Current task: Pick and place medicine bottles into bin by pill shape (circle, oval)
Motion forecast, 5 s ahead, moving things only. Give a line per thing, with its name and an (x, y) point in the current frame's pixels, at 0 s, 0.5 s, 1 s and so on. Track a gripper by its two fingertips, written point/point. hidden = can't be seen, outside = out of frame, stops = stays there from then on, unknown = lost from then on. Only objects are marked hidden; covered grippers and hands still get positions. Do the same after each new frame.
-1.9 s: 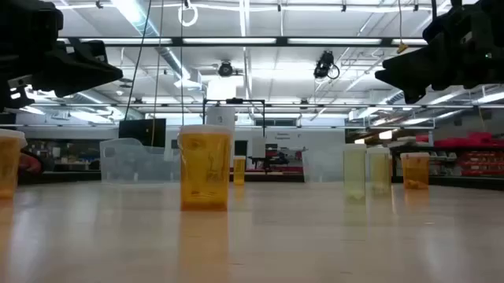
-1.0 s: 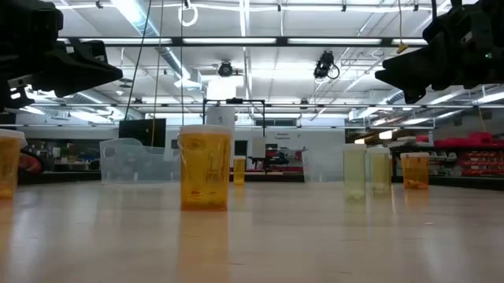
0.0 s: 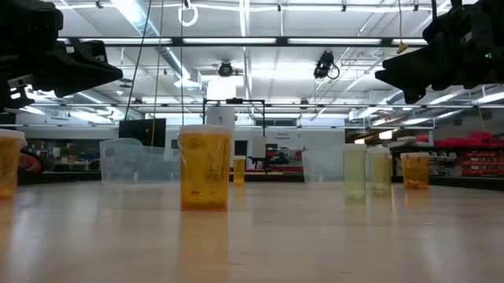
robot's right gripper: (381, 67)/(374, 77) (381, 67)/(374, 77) (381, 67)/(374, 77) (381, 67)/(374, 77) (381, 67)/(374, 77) (381, 67)/(374, 77) (381, 67)/(374, 77) (381, 67)/(374, 77) (381, 66)/(374, 77) (374, 71)/(371, 81) (368, 69)/(367, 79)

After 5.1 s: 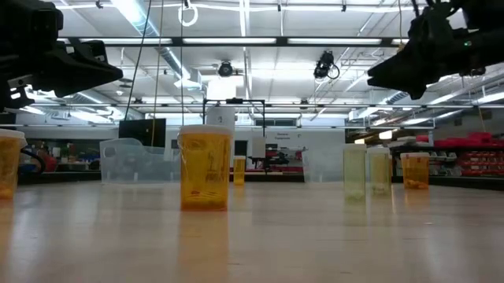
robot's right gripper: (366, 76)/(366, 85) (355, 95)/(355, 103) (346, 109)/(344, 117) (344, 112)/(338, 123) (365, 118)/(348, 127) (382, 136)/(357, 143) (387, 142)/(357, 147) (393, 155)/(361, 156) (401, 165)/(369, 165) (398, 176)/(366, 174) (391, 177)/(364, 175)

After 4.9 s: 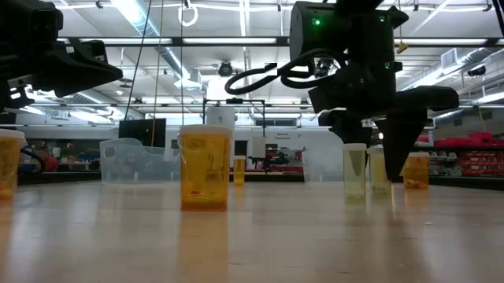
pale yellow pill bottle: (380, 171) (380, 171) (380, 171) (376, 160) (353, 131) (342, 118) (346, 123) (347, 129) (336, 139) (328, 148) (324, 153)
robot's right gripper: (392, 177)/(363, 174) (388, 177)/(367, 175) (386, 176)/(372, 175) (382, 162)/(370, 163) (353, 135)/(344, 137) (344, 122)/(340, 123) (346, 127)/(343, 128) (347, 130)/(346, 130) (331, 141)/(332, 141) (330, 160)/(331, 160) (322, 163)/(323, 164)

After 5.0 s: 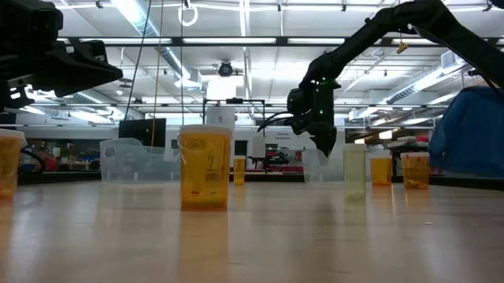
pale yellow pill bottle: (324, 153) (324, 154) (322, 155) (322, 164) (323, 173) stops
robot's right gripper: (322, 163)/(323, 164) (321, 164)/(323, 165) (320, 163)/(322, 164) (315, 149)/(318, 150) (300, 130)/(303, 130) (271, 122)/(273, 123) (246, 127)/(246, 129) (215, 118)/(215, 121) (228, 147)/(230, 148) (229, 147)/(230, 149) (234, 159)/(236, 159)

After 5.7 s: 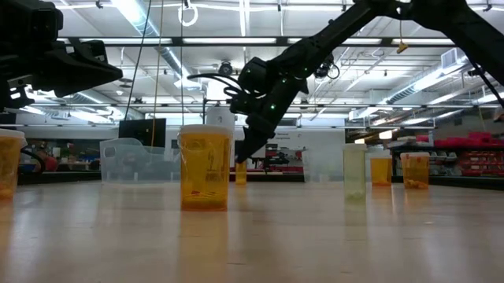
slim amber pill bottle: (241, 171) (272, 146) (303, 121) (325, 132) (344, 152) (352, 163) (351, 168) hidden hidden hidden hidden
robot's right gripper: (238, 161)/(240, 161) (257, 134)/(259, 135) (297, 110)/(299, 111) (338, 127)/(342, 127) (349, 153)/(354, 153) (349, 163)/(355, 162) (349, 162)/(356, 160) (344, 156)/(352, 154) (330, 132)/(337, 131) (309, 106)/(314, 108) (269, 83)/(272, 87)

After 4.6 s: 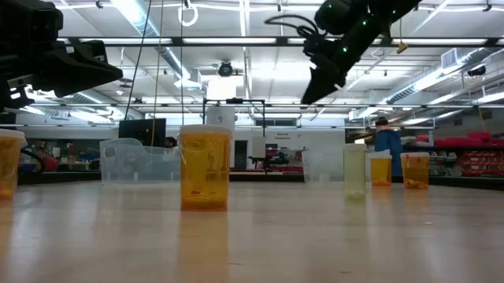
robot's right gripper: (302, 101)/(306, 103) (265, 87)/(268, 90) (214, 88)/(217, 92) (179, 103)/(182, 106) (178, 126)/(181, 127) (183, 133)/(186, 134) (185, 135)/(188, 135) (192, 144)/(195, 145) (191, 144)/(194, 145) (186, 144)/(189, 145) (188, 148)/(191, 149)

